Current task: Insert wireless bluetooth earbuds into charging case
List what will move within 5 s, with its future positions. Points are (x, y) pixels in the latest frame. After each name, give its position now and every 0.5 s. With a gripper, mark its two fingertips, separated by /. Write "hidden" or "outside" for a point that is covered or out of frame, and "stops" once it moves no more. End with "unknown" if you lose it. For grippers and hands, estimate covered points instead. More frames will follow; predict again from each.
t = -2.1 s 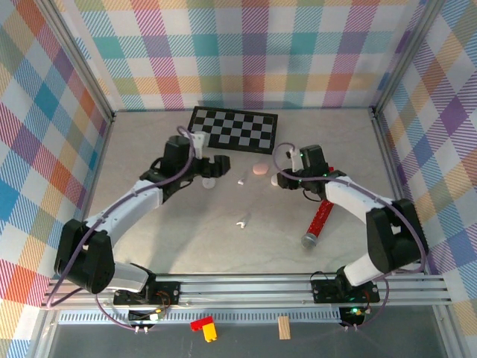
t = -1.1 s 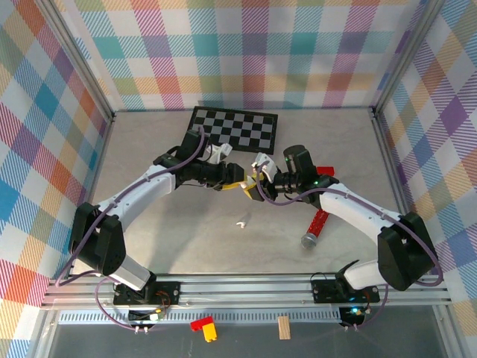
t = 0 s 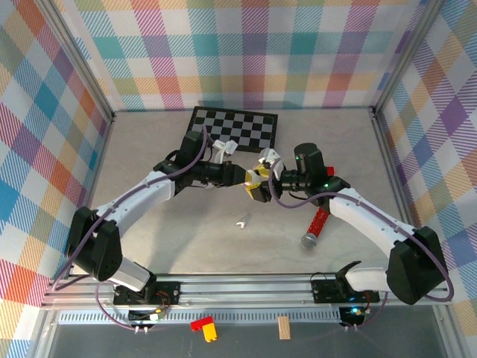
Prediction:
white earbud charging case: (253, 177) (250, 169) (250, 170) (250, 172) (248, 171) (244, 176) (241, 180) (240, 175) (240, 176) (224, 166) (218, 166)
robot's left gripper: (250, 179)/(252, 179) (246, 170)/(246, 172) (248, 171)/(248, 174) (248, 172)/(247, 175) (245, 174)/(245, 190) (246, 182)/(247, 196) (247, 183)/(248, 189) (246, 180)/(247, 185) (244, 181)/(245, 186) (228, 170)/(230, 174) (222, 169)/(225, 174)
robot's right gripper: (248, 185)/(255, 170) (256, 173)/(258, 164) (253, 173)/(253, 166) (254, 166)/(254, 166) (253, 165)/(254, 163) (247, 175)/(247, 172) (246, 178)/(246, 175) (245, 168)/(250, 158) (257, 150)/(268, 141) (263, 163)/(276, 161) (240, 187)/(252, 185)

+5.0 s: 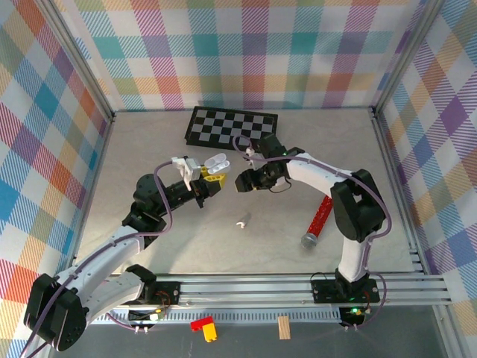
white wireless earbud: hidden (241, 182) (241, 183) (243, 188) hidden hidden hidden hidden (256, 192) stops
robot's left gripper: (222, 169)/(225, 174) (222, 171)/(225, 176) (222, 173)/(225, 178) (223, 174)/(226, 178) (223, 174)/(226, 178) (221, 174)/(224, 178) (222, 174)/(225, 179) (222, 175)/(225, 180) (222, 176)/(225, 180) (223, 177)/(226, 181) (226, 179)/(228, 183)
robot's right gripper: (240, 187)/(252, 184) (230, 177)/(242, 174) (231, 178)/(241, 175) (240, 187)/(245, 186) (247, 185)/(250, 184) (267, 187)/(270, 186) (259, 189)/(264, 185) (253, 191)/(260, 187) (250, 181)/(259, 177) (246, 186)/(255, 183) (253, 193)/(261, 191)

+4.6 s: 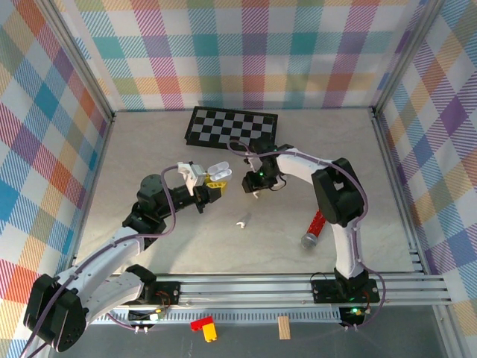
white earbud charging case: (220, 173) (221, 173) (222, 173) (223, 172) (227, 172) (232, 173) (233, 174) (232, 175) (231, 176) (228, 175) (225, 172)
white wireless earbud: (256, 194) (256, 193) (257, 192) (258, 192) hidden (245, 168) (236, 171) hidden hidden hidden (228, 170)
robot's left gripper: (224, 177)/(226, 182) (226, 179)/(228, 183) (227, 180)/(230, 184) (228, 176)/(230, 181) (232, 177)/(235, 181) (237, 177)/(239, 181) (237, 179)/(240, 183) (238, 180)/(240, 184) (238, 182)/(240, 185) (238, 184)/(241, 187) (234, 178)/(237, 182)
robot's right gripper: (249, 189)/(257, 186) (254, 195)/(262, 192) (256, 193)/(260, 192) (262, 187)/(265, 186) (263, 162)/(266, 160) (247, 166)/(250, 163) (237, 166)/(240, 163) (235, 173)/(238, 169) (233, 177)/(235, 172) (235, 181)/(243, 165) (254, 178)/(266, 169)

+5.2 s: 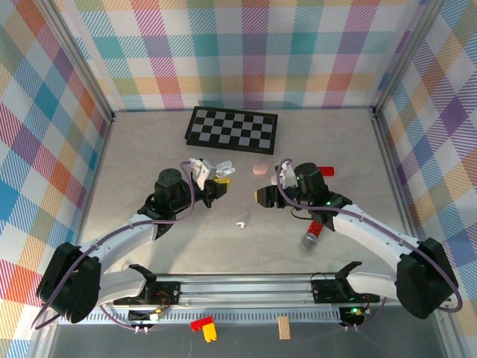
white earbud charging case: (224, 171) (216, 167) (209, 164) (209, 164) (208, 163) (206, 163) (205, 163) stops
white wireless earbud: (228, 170) (221, 165) (214, 162) (214, 162) (213, 161) (212, 160) (210, 160) stops
white wireless earbud: (241, 225) (241, 225) (240, 224) (239, 223) hidden hidden (266, 219) (267, 219) (271, 220) stops
robot's left gripper: (227, 175)/(230, 178) (217, 168)/(221, 171) (214, 167)/(217, 170) (213, 167)/(217, 170) (213, 167)/(216, 170) (211, 166)/(214, 168) (210, 165)/(213, 168) stops
robot's right gripper: (257, 191)/(268, 188) (242, 219)/(251, 219) (242, 223)/(247, 223) (249, 219)/(252, 219) (276, 213)/(278, 212) (272, 215)/(277, 213) (264, 215)/(271, 212) (267, 213)/(277, 211) (267, 216)/(279, 213) (276, 217)/(280, 216) (270, 217)/(276, 215)

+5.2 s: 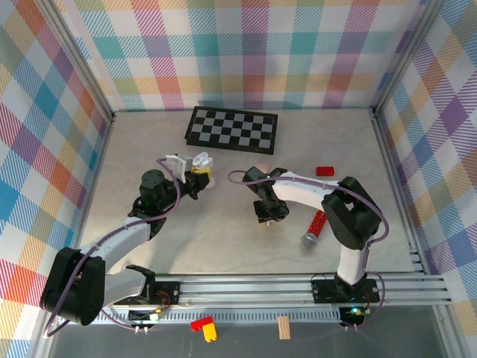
white earbud charging case: (202, 163) (203, 164) (203, 164) (203, 164) (203, 165) (206, 165) (217, 167) (229, 169) (236, 172) stops
white wireless earbud: (207, 160) (208, 161) (208, 161) (208, 162) (209, 162) (211, 163) (223, 166) (234, 169) (240, 173) stops
robot's left gripper: (207, 166)/(210, 168) (207, 166)/(210, 169) (207, 166)/(210, 169) (207, 167)/(211, 169) (208, 167)/(211, 169) (209, 167)/(212, 169) (222, 170)/(225, 173) (237, 175)/(240, 178) (242, 177)/(244, 181) stops
robot's right gripper: (267, 217)/(276, 215) (267, 217)/(277, 214) (268, 217)/(275, 215) (267, 219)/(275, 217) (268, 219)/(275, 217) (265, 205)/(271, 204) (255, 172)/(261, 171) (250, 163)/(255, 163) stops

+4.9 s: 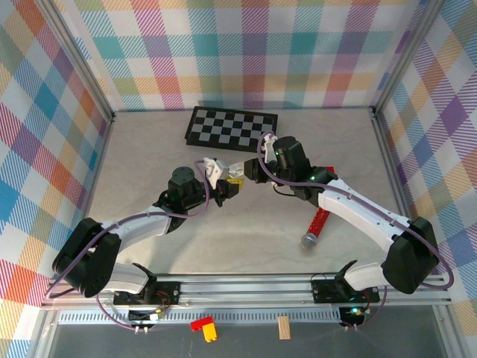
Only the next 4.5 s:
robot's right gripper: (247, 162)/(253, 162) (246, 165)/(251, 163) (242, 162)/(250, 160) (240, 162)/(249, 159) (240, 163)/(255, 159) stops

